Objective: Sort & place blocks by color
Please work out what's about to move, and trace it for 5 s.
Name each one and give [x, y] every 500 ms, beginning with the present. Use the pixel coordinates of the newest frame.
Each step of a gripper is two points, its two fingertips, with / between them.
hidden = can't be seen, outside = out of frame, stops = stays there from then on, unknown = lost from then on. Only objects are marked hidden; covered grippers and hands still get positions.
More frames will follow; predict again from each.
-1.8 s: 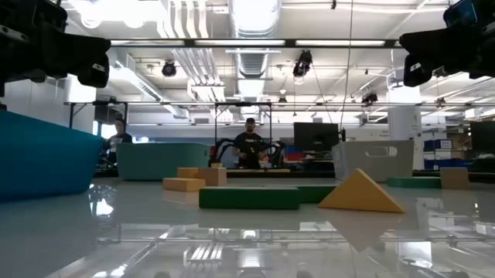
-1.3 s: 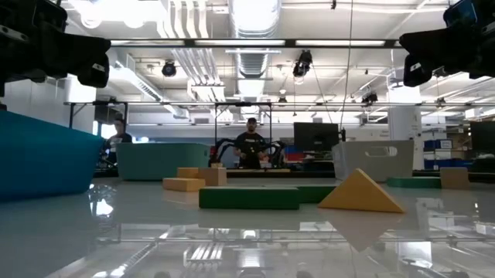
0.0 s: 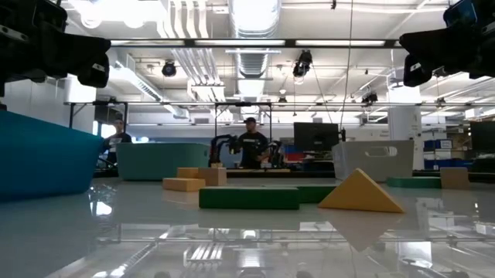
robot's left gripper: [111, 57]/[110, 56] [111, 34]/[110, 34] outside [134, 3]/[134, 3] [192, 41]/[192, 41] [185, 99]/[185, 99] [215, 136]/[215, 136] [205, 156]/[218, 158] [208, 162]/[224, 164] [205, 167]/[222, 169] [212, 173]/[226, 174]
robot's right gripper: [400, 53]/[400, 53] [400, 53]/[400, 53] [400, 52]/[400, 52] [400, 48]/[400, 48] [400, 47]/[400, 47] [400, 48]/[400, 48] [388, 52]/[388, 52] [388, 51]/[388, 51] stops

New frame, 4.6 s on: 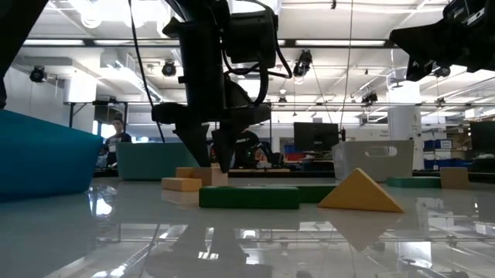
tan wooden block: [210, 177] [214, 177] [120, 110] [45, 57] hidden hidden hidden hidden hidden hidden hidden
blue plastic bin: [45, 156] [45, 156] [45, 156] [45, 156] [46, 156] [53, 157] [60, 157] stops
robot's left gripper: [204, 167]/[221, 169] [215, 171]/[226, 172] [229, 102]/[230, 98] [19, 66]/outside outside [115, 134]/[105, 137] [17, 67]/outside outside [47, 129]/[31, 131] [77, 147]/[50, 158] [139, 91]/[122, 90]
robot's right gripper: [388, 47]/[388, 47] [388, 47]/[388, 47] [388, 48]/[388, 48] [388, 48]/[388, 48] [388, 47]/[388, 47] [388, 41]/[388, 41] [389, 36]/[389, 36] [389, 35]/[389, 35] [389, 35]/[389, 35] [389, 31]/[389, 31] [386, 40]/[386, 40]

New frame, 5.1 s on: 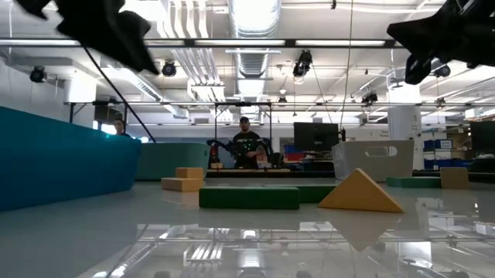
flat green block: [411, 182] [411, 182] [411, 182] [411, 182] [411, 182] [411, 182] [411, 182] [411, 182] [411, 182] [411, 182] [398, 182]
robot's left gripper: [160, 71]/[146, 68] [194, 0]/outside outside [184, 0]/[183, 4] [181, 2]/[180, 10] [171, 8]/[169, 16] stops
robot's right gripper: [383, 42]/[383, 42] [363, 49]/[363, 49] [336, 44]/[336, 44] [313, 62]/[313, 62] [327, 89]/[327, 89] [392, 130]/[392, 130] [393, 130]/[393, 130] [433, 139]/[449, 140] [387, 124]/[399, 129] [404, 154]/[406, 154] [398, 177]/[398, 177]

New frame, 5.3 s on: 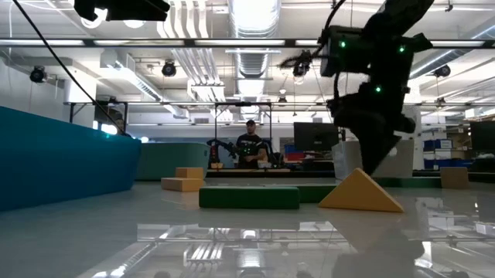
flat green block: [386, 182] [386, 182] [370, 160] [354, 138] [344, 125] hidden hidden hidden hidden hidden hidden
robot's left gripper: [169, 10]/[167, 18] [169, 10]/[167, 18] [169, 10]/[167, 18] [169, 10]/[167, 18] [169, 10]/[167, 18] [169, 10]/[167, 18] [166, 13]/[167, 8] outside outside outside outside
robot's right gripper: [366, 172]/[366, 172] [366, 157]/[363, 157] [372, 188]/[365, 183] [348, 160]/[346, 159] [350, 130]/[349, 130] [358, 156]/[359, 154] [341, 133]/[345, 133] [315, 72]/[316, 77] [297, 39]/[294, 47] [292, 14]/[288, 26] outside/[301, 7]

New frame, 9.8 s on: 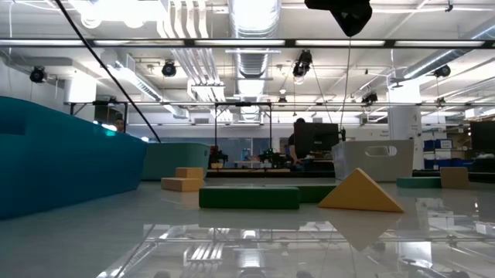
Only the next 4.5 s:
robot's left gripper: outside outside outside [26, 87]/[2, 78] [48, 165]/[26, 169] [89, 129]/[66, 128] outside outside outside outside
robot's right gripper: outside outside/[309, 1] outside/[309, 0] outside/[309, 1] outside/[309, 1] outside/[309, 2] [322, 22]/[318, 34] [305, 50]/[304, 60] [339, 112]/[344, 117] [406, 134]/[406, 135]

